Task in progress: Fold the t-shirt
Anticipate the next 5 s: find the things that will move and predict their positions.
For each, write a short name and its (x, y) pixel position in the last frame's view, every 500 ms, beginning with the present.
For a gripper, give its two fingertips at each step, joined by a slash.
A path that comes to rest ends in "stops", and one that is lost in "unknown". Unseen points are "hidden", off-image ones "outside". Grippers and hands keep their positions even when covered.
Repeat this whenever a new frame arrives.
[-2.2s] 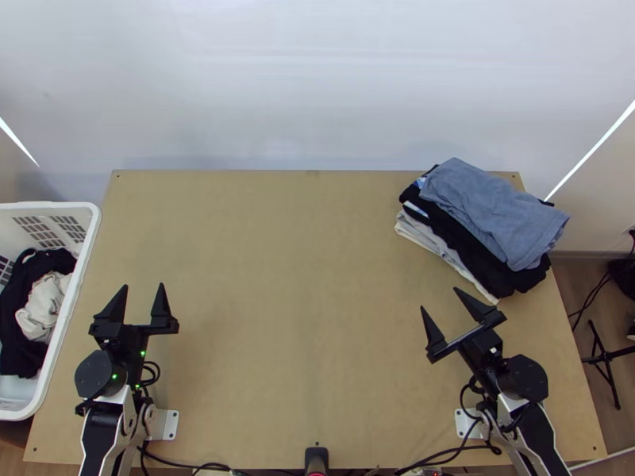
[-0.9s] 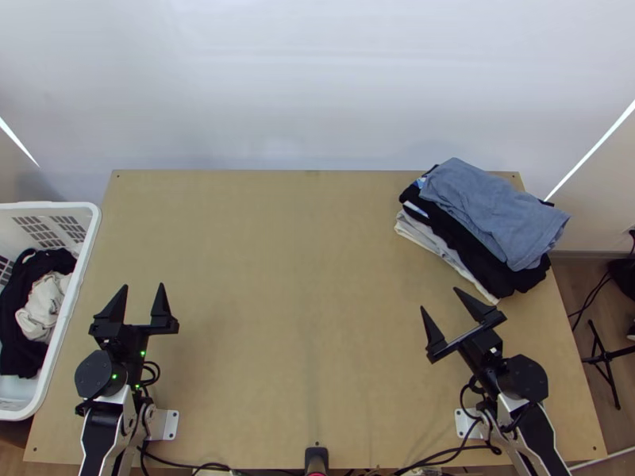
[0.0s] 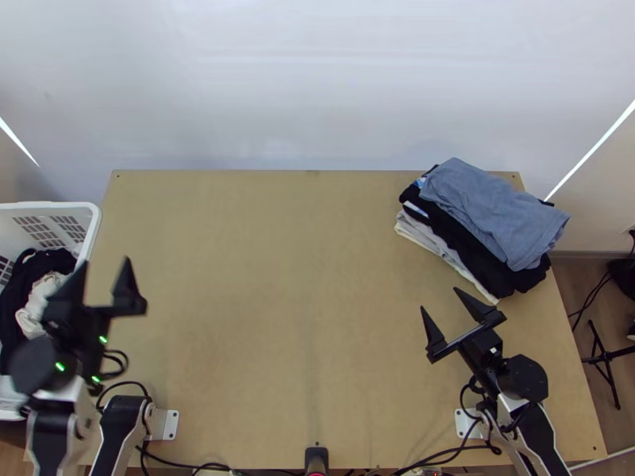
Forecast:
cream t-shirt: (44, 307) (44, 307) (44, 307) (44, 307) (44, 307) (27, 264) (21, 235) (95, 224) (188, 256) (218, 289) (218, 303)
robot's left gripper: (92, 260)/(135, 258) outside/(1, 198) outside (6, 302)/(37, 293) (39, 303)/(52, 299) outside outside (77, 195)/(78, 195) (198, 241)/(198, 241) (238, 317)/(258, 336) (204, 298)/(233, 322)

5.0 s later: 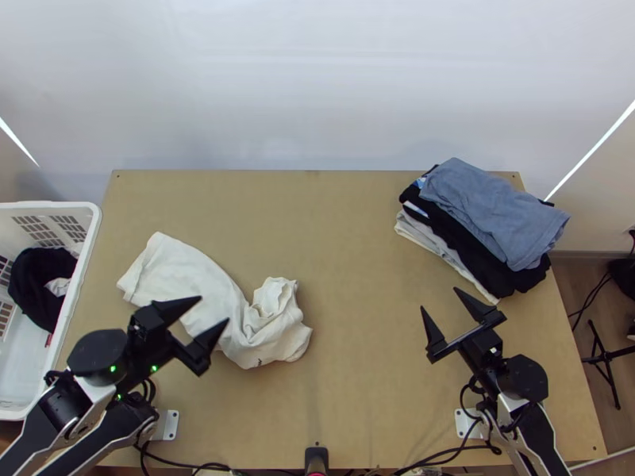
cream t-shirt: (218, 303) (218, 303) (218, 303) (218, 303) (218, 303) (218, 303) (223, 306) (234, 313) (239, 315) stops
robot's left gripper: (204, 298)/(233, 322) (158, 292)/(193, 295) (150, 321)/(185, 317) (146, 318)/(181, 312) (150, 305)/(183, 298) (155, 303)/(187, 297) (158, 295)/(190, 290) (163, 286)/(194, 280) (167, 267)/(198, 263) (169, 257)/(200, 253) (178, 253)/(210, 249)
robot's right gripper: (417, 308)/(453, 287) (417, 308)/(453, 287) (413, 312)/(446, 290) (415, 305)/(450, 287) (357, 303)/(387, 297) (293, 309)/(320, 311) (285, 309)/(294, 310) (311, 344)/(311, 344) (311, 375)/(335, 355) (341, 318)/(363, 308) (345, 306)/(360, 306)

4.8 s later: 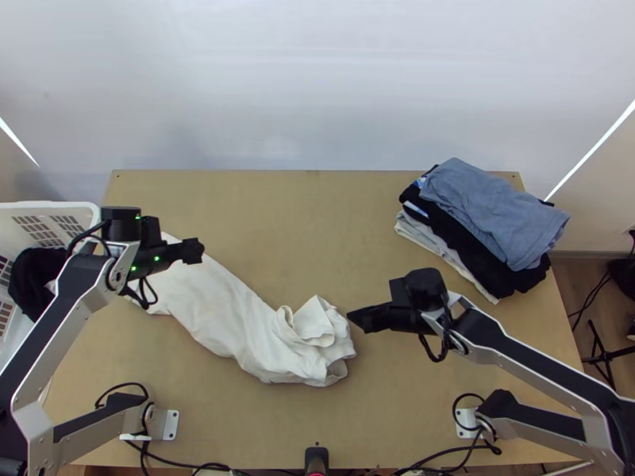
cream t-shirt: (239, 315) (239, 315) (239, 315) (241, 315) (242, 314) (243, 315) (244, 316) (244, 314) (257, 238) (226, 180) (267, 244)
robot's left gripper: (173, 253)/(205, 249) (178, 254)/(211, 250) (176, 255)/(208, 251) (174, 255)/(206, 251) (166, 256)/(199, 254) (143, 230)/(174, 230) (145, 239)/(175, 241) (163, 250)/(166, 250) (125, 149)/(126, 149) (84, 131)/(84, 131) (163, 235)/(164, 235)
robot's right gripper: (344, 316)/(364, 311) (336, 302)/(350, 305) (324, 305)/(338, 310) (325, 312)/(331, 314) (340, 316)/(340, 316) (344, 327)/(345, 327) (345, 326)/(346, 326) (347, 319)/(347, 319) (356, 211)/(356, 211) (372, 178)/(372, 179) (378, 232)/(378, 232)

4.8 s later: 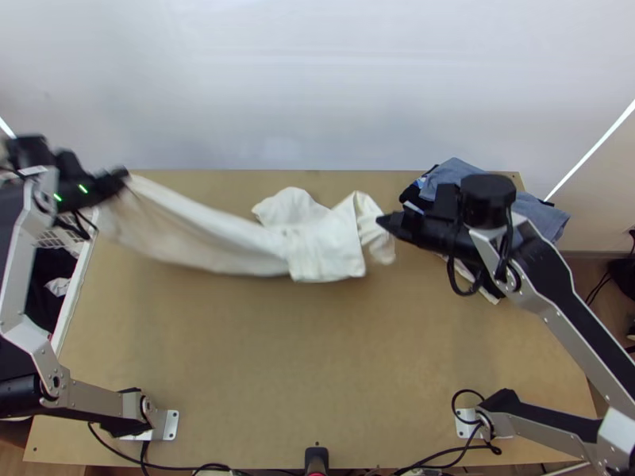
cream t-shirt: (254, 234) (286, 260) (286, 263) (286, 263) (286, 263) (271, 241) (281, 149) (305, 223) (310, 280) (305, 289) (304, 291)
robot's left gripper: (131, 194)/(131, 193) (186, 283)/(186, 283) (174, 296)/(198, 296) (167, 278)/(190, 271) (179, 271)/(179, 271) (158, 199)/(158, 199) (86, 104)/(86, 104) (115, 196)/(115, 196) (177, 323)/(177, 323) (181, 365)/(206, 368) (180, 334)/(205, 332)
robot's right gripper: (375, 220)/(376, 220) (383, 236)/(383, 237) (383, 241)/(383, 242) (380, 244)/(380, 244) (381, 239)/(381, 239) (389, 184)/(389, 185) (438, 65)/(438, 65) (431, 181)/(432, 181) (420, 219)/(420, 220) (410, 220)/(410, 220) (408, 220)/(408, 220)

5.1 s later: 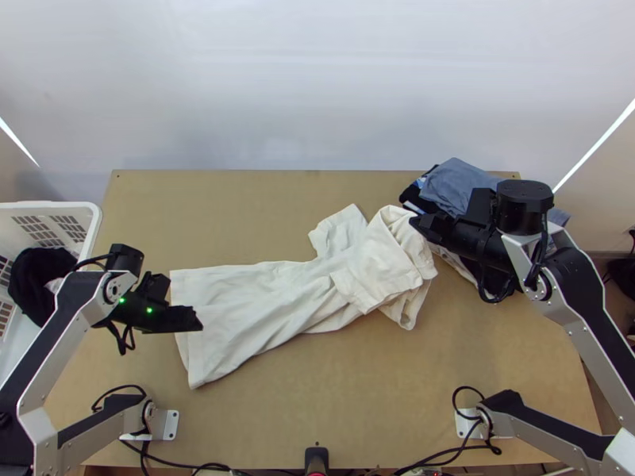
cream t-shirt: (304, 291) (304, 291) (304, 291) (315, 262) (298, 198) (308, 106) (336, 188) (316, 298) (298, 309) (295, 277) (294, 277)
robot's left gripper: (184, 331)/(202, 330) (182, 330)/(196, 329) (192, 332)/(200, 330) (192, 279)/(192, 279) (141, 149)/(141, 149) (67, 56)/(67, 56) (26, 105)/(26, 105) (85, 201)/(85, 201) (150, 217)/(150, 217) (172, 187)/(172, 187) (160, 181)/(185, 171)
robot's right gripper: (408, 219)/(408, 219) (408, 217)/(408, 218) (408, 217)/(408, 218) (424, 193)/(425, 193) (457, 122)/(458, 122) (500, 0)/(501, 0) outside (544, 251)/(544, 250) (421, 211)/(422, 211) (396, 169)/(396, 169) (389, 151)/(407, 159)

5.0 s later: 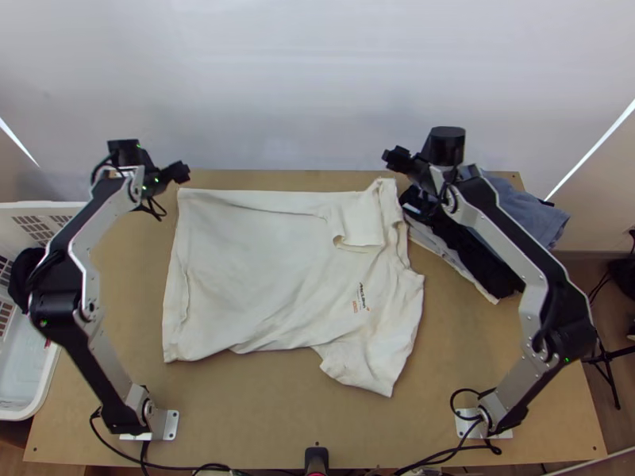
cream t-shirt: (294, 277) (294, 277) (294, 277) (294, 277) (294, 277) (294, 277) (294, 277) (294, 277) (294, 276) (298, 251) (292, 205)
robot's left gripper: (160, 181)/(185, 171) (143, 227)/(171, 233) (156, 331)/(176, 344) (164, 360)/(182, 378) (174, 357)/(179, 363) (176, 354)/(176, 354) (178, 347)/(178, 347) (179, 346)/(179, 346) (178, 336)/(178, 336) (159, 265)/(159, 265) (115, 192)/(115, 192)
robot's right gripper: (389, 151)/(407, 159) (418, 171)/(438, 181) (421, 206)/(440, 216) (421, 217)/(441, 228) (426, 224)/(445, 234) (433, 282)/(449, 293) (414, 338)/(433, 348) (401, 340)/(420, 349) (406, 337)/(408, 338) (432, 270)/(433, 270) (455, 169)/(456, 169)

